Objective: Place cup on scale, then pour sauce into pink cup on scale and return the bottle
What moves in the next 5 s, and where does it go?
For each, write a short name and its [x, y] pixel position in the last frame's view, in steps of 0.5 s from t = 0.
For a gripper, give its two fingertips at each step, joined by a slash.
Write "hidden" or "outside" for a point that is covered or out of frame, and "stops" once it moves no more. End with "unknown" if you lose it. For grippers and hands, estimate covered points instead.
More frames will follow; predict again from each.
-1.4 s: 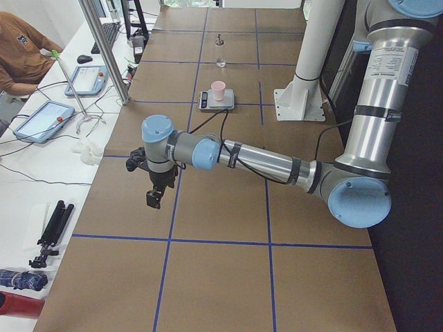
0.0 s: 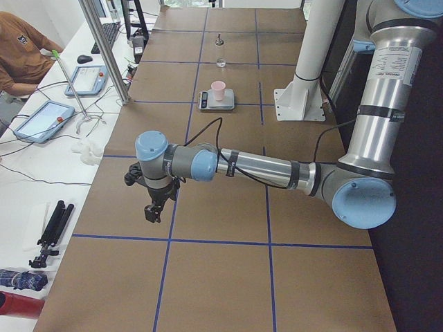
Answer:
robot's left gripper: [159, 219]/[174, 200] [153, 229]/[168, 208] [155, 228]/[169, 207] [155, 228]/[169, 207] [155, 228]/[169, 207] [162, 234]/[175, 211] [178, 233]/[189, 209] [177, 233]/[188, 209] [177, 240]/[188, 216] [179, 242]/[187, 217] [180, 243]/[187, 218]

